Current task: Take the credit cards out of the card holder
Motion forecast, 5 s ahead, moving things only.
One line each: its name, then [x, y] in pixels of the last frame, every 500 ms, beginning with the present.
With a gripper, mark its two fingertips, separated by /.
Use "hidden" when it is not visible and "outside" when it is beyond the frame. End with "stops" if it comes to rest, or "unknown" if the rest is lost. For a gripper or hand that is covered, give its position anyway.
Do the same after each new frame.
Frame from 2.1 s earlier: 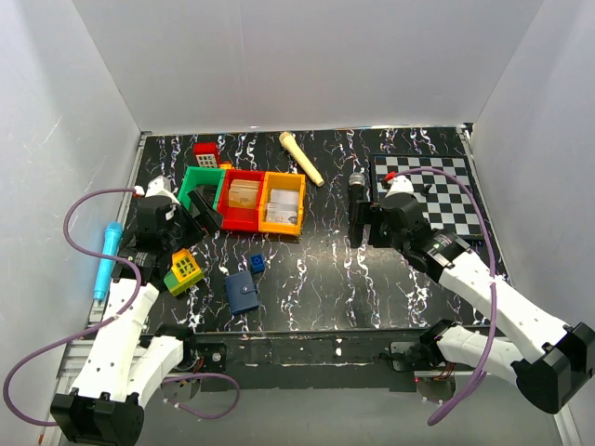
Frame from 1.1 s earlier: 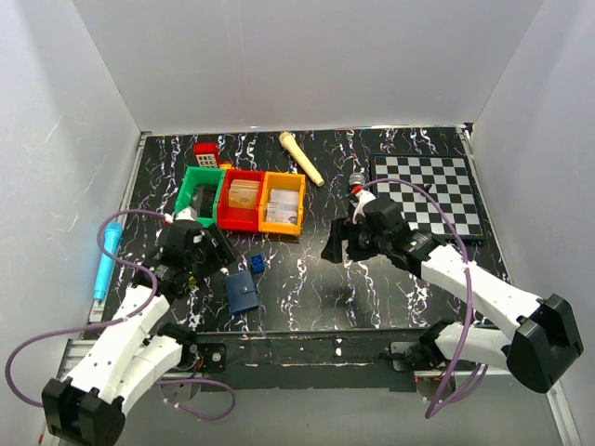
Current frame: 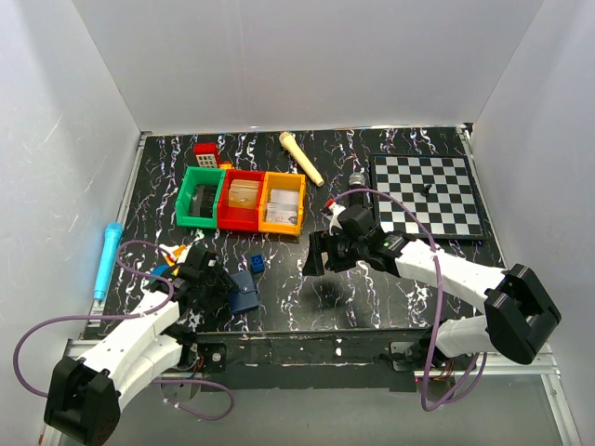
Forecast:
navy blue card holder: [243, 292] [250, 292] [266, 293] [276, 289] [280, 287] [284, 286] [287, 287] [289, 287] [291, 287] stops
robot's left gripper: [222, 300]/[237, 287] [236, 296]/[244, 291] [253, 296]/[262, 292] [262, 288]/[278, 280] [256, 291]/[271, 283] [268, 287]/[276, 284] [269, 288]/[284, 281] [267, 290]/[276, 286] [271, 289]/[278, 286] [275, 288]/[281, 285] [277, 288]/[283, 285]
robot's right gripper: [303, 272]/[323, 267] [305, 274]/[325, 269] [308, 277]/[328, 273] [310, 278]/[331, 275] [304, 281]/[323, 281] [301, 281]/[316, 282] [300, 281]/[315, 283] [298, 282]/[313, 285] [300, 273]/[313, 277] stops

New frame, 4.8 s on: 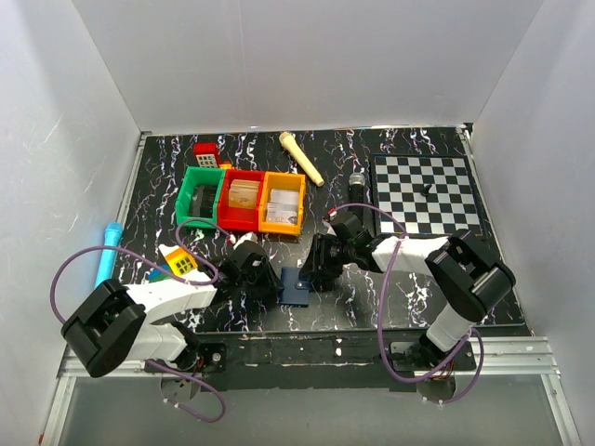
robot's left gripper: [276, 288]/[282, 285] [277, 288]/[283, 285] [280, 288]/[287, 285] [284, 290]/[289, 287] [285, 290]/[290, 287] [285, 290]/[290, 287] [285, 290]/[291, 287] [285, 290]/[291, 287] [285, 290]/[291, 287] [274, 289]/[285, 284] [272, 274]/[289, 269]
robot's right gripper: [300, 273]/[310, 276] [315, 276]/[327, 281] [307, 288]/[317, 293] [307, 289]/[312, 292] [308, 290]/[313, 292] [311, 292]/[317, 295] [307, 293]/[313, 295] [306, 294]/[310, 296] [309, 295]/[309, 295] [310, 291]/[310, 291] [306, 285]/[306, 285]

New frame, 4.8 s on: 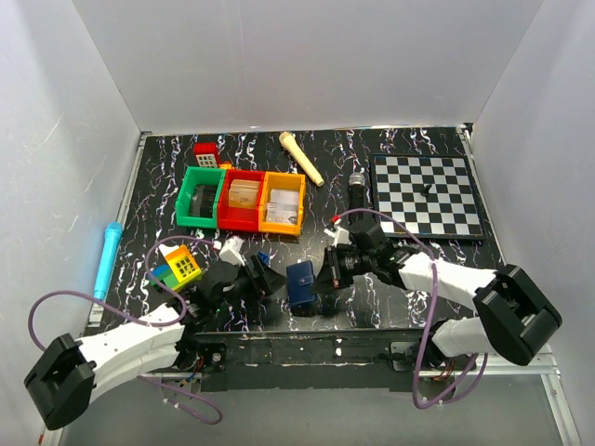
navy blue card holder: [301, 283] [295, 279] [288, 275] [288, 276] [287, 277] [288, 273] [293, 263] stops
robot's left gripper: [271, 284]/[287, 278] [274, 266]/[285, 265] [282, 267]/[286, 268] [281, 267]/[284, 268] [281, 267]/[282, 268] [283, 256]/[285, 255] [289, 246]/[292, 245] stops
robot's right gripper: [310, 290]/[310, 290] [304, 286]/[304, 286] [301, 283]/[301, 283] [300, 283]/[300, 283] [301, 283]/[301, 283] [312, 267]/[323, 260] [315, 251]/[332, 241] [304, 252]/[322, 240] [299, 258]/[314, 248] [299, 258]/[309, 251] [299, 256]/[302, 254]

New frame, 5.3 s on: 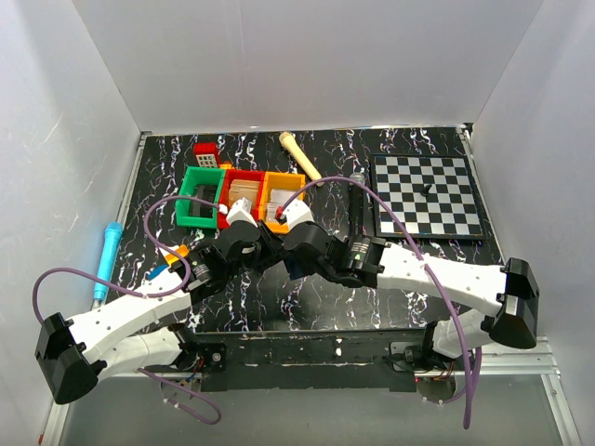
robot's right gripper: [300, 254]/[301, 253] [300, 254]/[300, 254] [300, 254]/[300, 254] [303, 251]/[303, 251] [312, 254]/[317, 251] [297, 260]/[307, 252] [297, 258]/[305, 252] [299, 255]/[303, 252] [299, 254]/[300, 253] stops

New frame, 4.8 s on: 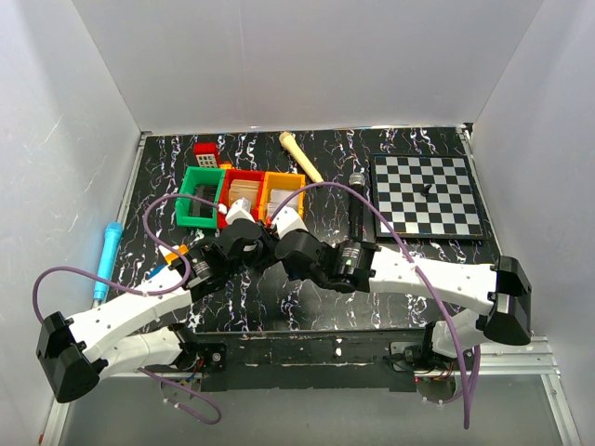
robot's right gripper: [299, 255]/[299, 255] [300, 254]/[300, 254] [309, 250]/[309, 250] [301, 255]/[311, 247] [295, 261]/[306, 252] [296, 256]/[301, 252] [297, 255]/[299, 253] [298, 255]/[298, 255] [297, 252]/[297, 252] [311, 248]/[311, 248] [317, 248]/[322, 245]

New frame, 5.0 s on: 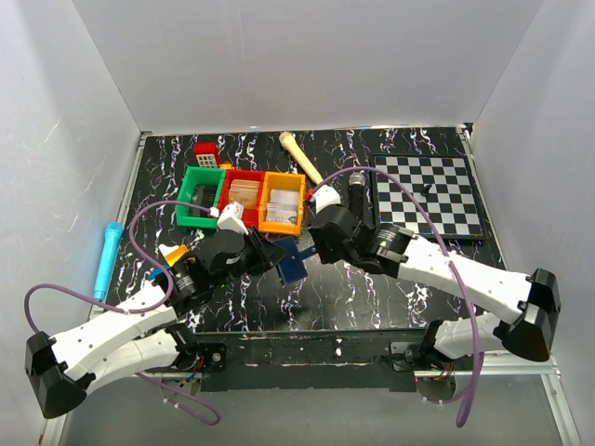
navy blue card holder: [290, 260] [292, 265] [292, 266] [291, 266] [293, 269] [294, 271] [294, 273] [295, 274] [297, 275] [301, 276] [303, 280]
robot's left gripper: [283, 251]/[285, 250] [289, 259]/[291, 259] [290, 256]/[292, 257] [288, 256]/[290, 257] [292, 260]/[293, 262] [292, 261]/[292, 263] [292, 264]/[292, 266] [293, 264]/[293, 266] [295, 264]/[295, 266] [299, 263]/[299, 265] [291, 248]/[293, 255]
robot's right gripper: [318, 248]/[324, 244] [311, 259]/[318, 253] [301, 271]/[303, 269] [310, 262]/[311, 260] [311, 261]/[313, 259] [311, 258]/[315, 253] [311, 254]/[316, 249] [309, 259]/[313, 253] [304, 265]/[307, 259] [303, 265]/[304, 265] [306, 266]/[307, 266]

